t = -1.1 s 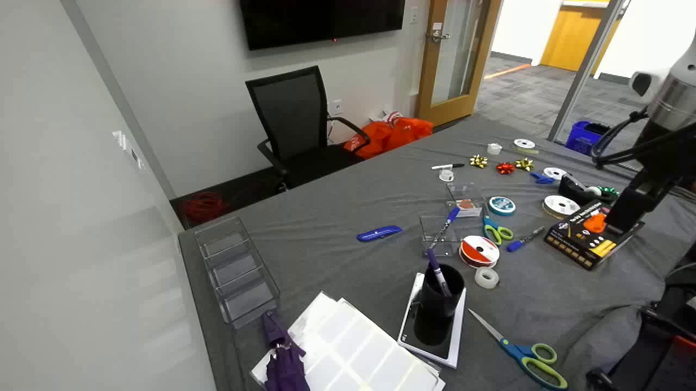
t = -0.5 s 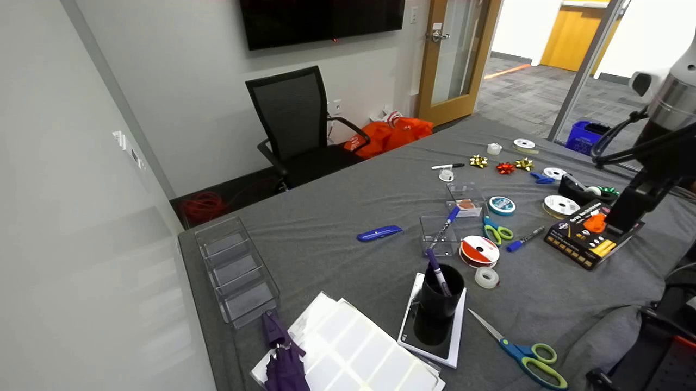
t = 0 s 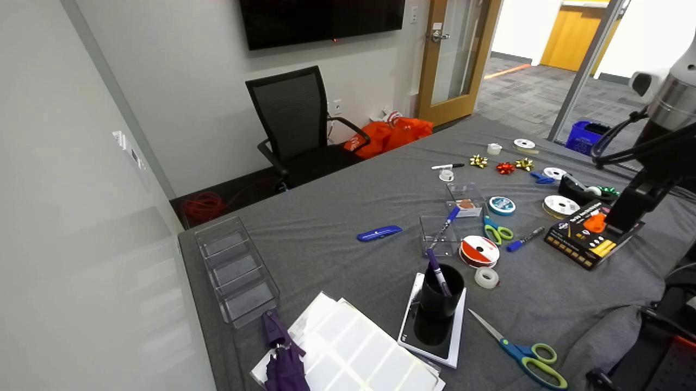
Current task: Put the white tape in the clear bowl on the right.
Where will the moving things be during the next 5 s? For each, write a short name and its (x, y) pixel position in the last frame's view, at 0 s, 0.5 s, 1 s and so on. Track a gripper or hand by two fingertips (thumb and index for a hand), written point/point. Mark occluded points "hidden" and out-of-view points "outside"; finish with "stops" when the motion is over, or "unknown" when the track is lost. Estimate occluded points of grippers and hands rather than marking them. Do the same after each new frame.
gripper: (637, 202)/(610, 233) (637, 202)/(609, 232) (611, 207)/(573, 229) (558, 213)/(524, 227) (548, 213)/(513, 225) (531, 220)/(499, 231) (517, 247)/(487, 257) (506, 258)/(477, 267) (500, 264)/(471, 273) (500, 271)/(472, 281) (501, 272)/(472, 282)

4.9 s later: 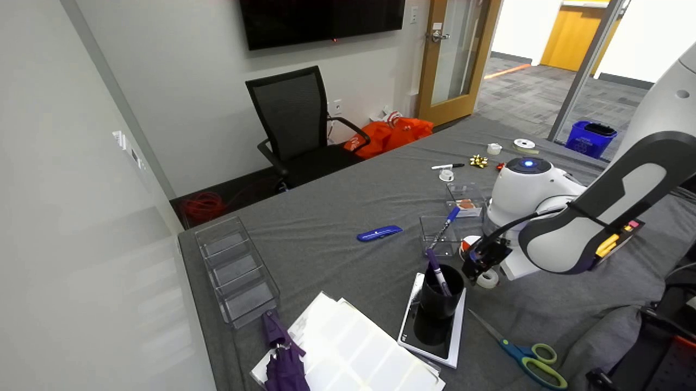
white tape roll: (486, 278) (486, 278) (485, 278) (492, 268) (498, 250) (494, 225) (480, 198) (480, 175) (475, 176) (465, 188) (457, 195)
human hand: outside outside outside outside outside outside (652, 127)/(644, 136) (641, 130)/(633, 140) (631, 137)/(624, 149) (624, 146)/(617, 157) (626, 146)/(619, 157)
gripper: (501, 272)/(472, 282) (496, 275)/(474, 283) (491, 275)/(474, 281) (497, 267)/(479, 273) (505, 248)/(488, 254) (502, 227)/(484, 230) (486, 197)/(467, 196) (487, 175)/(468, 174) (493, 170)/(475, 169) (474, 190)/(456, 189) (469, 188)/(448, 187)

